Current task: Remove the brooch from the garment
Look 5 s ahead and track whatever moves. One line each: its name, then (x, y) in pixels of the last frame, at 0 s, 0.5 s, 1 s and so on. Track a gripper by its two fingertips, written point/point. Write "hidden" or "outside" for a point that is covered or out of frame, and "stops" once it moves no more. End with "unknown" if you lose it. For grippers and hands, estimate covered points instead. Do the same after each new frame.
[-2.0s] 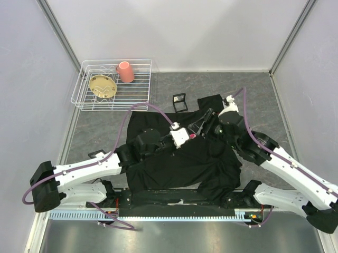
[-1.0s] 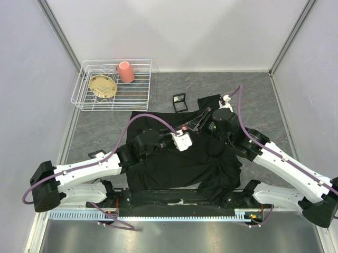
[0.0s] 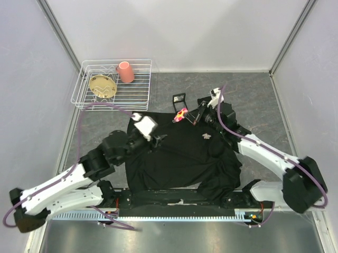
pink and yellow flower brooch: (181, 114) (178, 109) (176, 104) (177, 103) (177, 102) (178, 103) stops
robot's left gripper: (157, 125)/(166, 134) (157, 123)/(166, 131) (158, 120)/(165, 127) (158, 120)/(165, 127) (158, 122)/(165, 128) (158, 122)/(165, 129) (158, 121)/(165, 128) (159, 121)/(165, 128) (175, 129)/(182, 133) (205, 136)/(211, 141) (206, 132)/(212, 139)
robot's right gripper: (185, 114)/(185, 114) (176, 107)/(176, 107) (181, 104)/(181, 104) (182, 102)/(182, 102) (182, 101)/(182, 101) (182, 103)/(182, 103) (182, 104)/(183, 105) (183, 105)/(187, 106) (202, 115)/(209, 116) (218, 146)/(219, 146) (217, 144)/(218, 144)

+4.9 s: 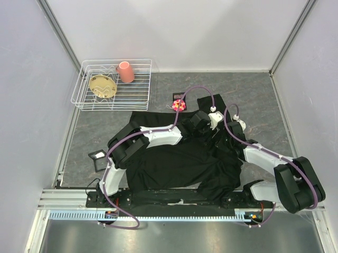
robot's left gripper: (207, 133)/(212, 139) (205, 133)/(209, 137) (206, 133)/(207, 135) (207, 133)/(207, 134) (206, 134)/(206, 134) (207, 134)/(207, 134) (208, 135)/(208, 135) (208, 135)/(208, 135) (209, 136)/(209, 136) (209, 138)/(209, 138) (209, 135)/(209, 135)
robot's right gripper: (217, 143)/(218, 144) (217, 144)/(218, 145) (217, 145)/(218, 146) (216, 146)/(219, 147) (213, 137)/(218, 139) (209, 134)/(211, 135) (210, 135)/(211, 135) (208, 135)/(209, 136) (208, 137)/(208, 138) (213, 138)/(213, 138) (213, 139)/(214, 139)

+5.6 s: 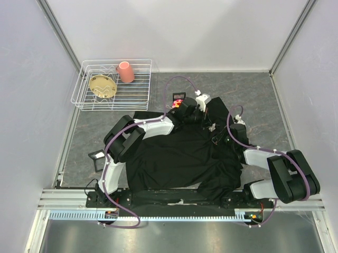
small metallic leaf brooch: (212, 128) (200, 127) (188, 130) (178, 132) (178, 136) (178, 131) (182, 136) (184, 139) stops
robot's left gripper: (211, 125)/(211, 125) (196, 117)/(196, 117) (174, 125)/(174, 125) (173, 131)/(173, 131) (174, 134)/(174, 134) (175, 129)/(175, 129) (180, 131)/(180, 131) (180, 134)/(180, 134) (182, 134)/(182, 134) stops
robot's right gripper: (213, 139)/(214, 139) (212, 134)/(216, 135) (204, 127)/(212, 126) (194, 119)/(199, 116) (179, 126)/(182, 119) (180, 137)/(182, 129) (182, 136)/(186, 129) (185, 137)/(187, 132) (185, 138)/(187, 135) stops

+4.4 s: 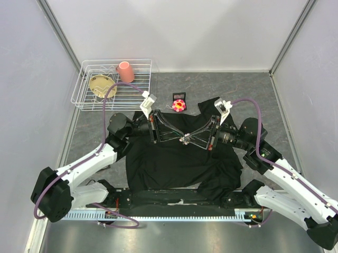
small metallic leaf brooch: (185, 139) (185, 138) (186, 136) (187, 134) (188, 134) (188, 138) (184, 139) (170, 134) (167, 138) (166, 141) (166, 140)
robot's left gripper: (184, 134)/(184, 134) (184, 133)/(184, 133) (184, 131)/(184, 131) (186, 129)/(186, 129) (186, 128)/(186, 128) (188, 133)/(188, 133) (183, 134)/(183, 134) (168, 130)/(168, 130) (165, 136)/(165, 136) stops
robot's right gripper: (186, 137)/(186, 136) (186, 136)/(186, 135) (186, 133)/(186, 133) (187, 131)/(187, 130) (186, 129)/(187, 128) (184, 132)/(187, 129) (186, 137)/(193, 132) (180, 131)/(186, 133) (179, 128)/(181, 133) (171, 134)/(172, 141) (166, 138)/(168, 144)

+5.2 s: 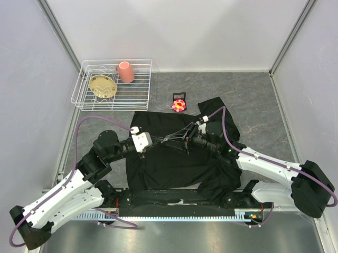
small metallic leaf brooch: (165, 140) (165, 141) (164, 140) (163, 139) (164, 140) (163, 141) (162, 141) (162, 141) (160, 139) (148, 142) (128, 152)
robot's left gripper: (163, 138)/(163, 138) (163, 140)/(163, 140) (162, 139)/(162, 139) (162, 138)/(162, 138) (162, 140)/(162, 140) (162, 140)/(162, 140) (162, 140)/(162, 140) (162, 141)/(162, 141) (160, 138)/(162, 142) (151, 129)/(156, 139) (128, 123)/(137, 133)
robot's right gripper: (166, 138)/(167, 144) (168, 138)/(170, 146) (170, 136)/(172, 141) (168, 136)/(171, 141) (166, 136)/(168, 140) (165, 137)/(167, 141) (164, 138)/(165, 141) (165, 139)/(165, 139) (164, 135)/(164, 135) (160, 135)/(160, 135) (129, 148)/(129, 148)

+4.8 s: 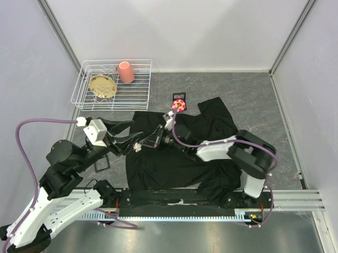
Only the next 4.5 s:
small metallic leaf brooch: (137, 147) (114, 158) (108, 160) (103, 163) stops
robot's left gripper: (135, 121)/(143, 130) (125, 122)/(134, 130) (128, 119)/(137, 126) (127, 118)/(137, 124) (131, 117)/(140, 123) stops
robot's right gripper: (141, 142)/(141, 142) (117, 152)/(117, 152) (107, 156)/(107, 156) (104, 159)/(104, 159) (102, 159)/(102, 159) (104, 159)/(104, 159) (104, 158)/(104, 158) (103, 157)/(104, 157) (105, 158)/(108, 157) (108, 158)/(112, 157)

